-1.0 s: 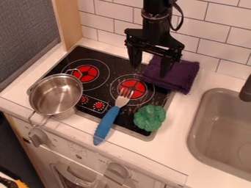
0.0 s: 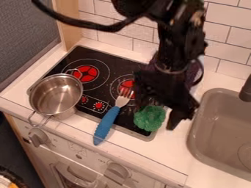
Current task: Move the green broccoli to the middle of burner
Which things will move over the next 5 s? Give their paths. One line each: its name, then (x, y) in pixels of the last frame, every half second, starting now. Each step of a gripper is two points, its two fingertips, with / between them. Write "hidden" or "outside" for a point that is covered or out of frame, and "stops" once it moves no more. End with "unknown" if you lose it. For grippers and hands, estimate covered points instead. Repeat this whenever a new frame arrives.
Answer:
green toy broccoli: (150, 118) (154, 116) (156, 112) (160, 111) (169, 115) (169, 114) (169, 114) (153, 96) (137, 79) (121, 61) (118, 66)
black robot gripper: (139, 111)/(169, 130) (137, 119)/(164, 134) (141, 116)/(164, 127) (140, 82)/(154, 86) (127, 57)/(134, 59) (156, 83)/(180, 98) (164, 102)/(192, 119) (147, 88)/(172, 102) (130, 74)/(152, 84) (113, 60)/(133, 67) (107, 63)/(130, 69)

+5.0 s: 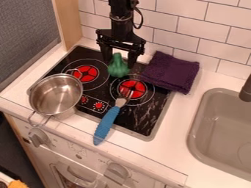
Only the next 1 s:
black robot gripper: (107, 63)/(130, 69) (105, 49)/(131, 55) (104, 46)/(131, 53)

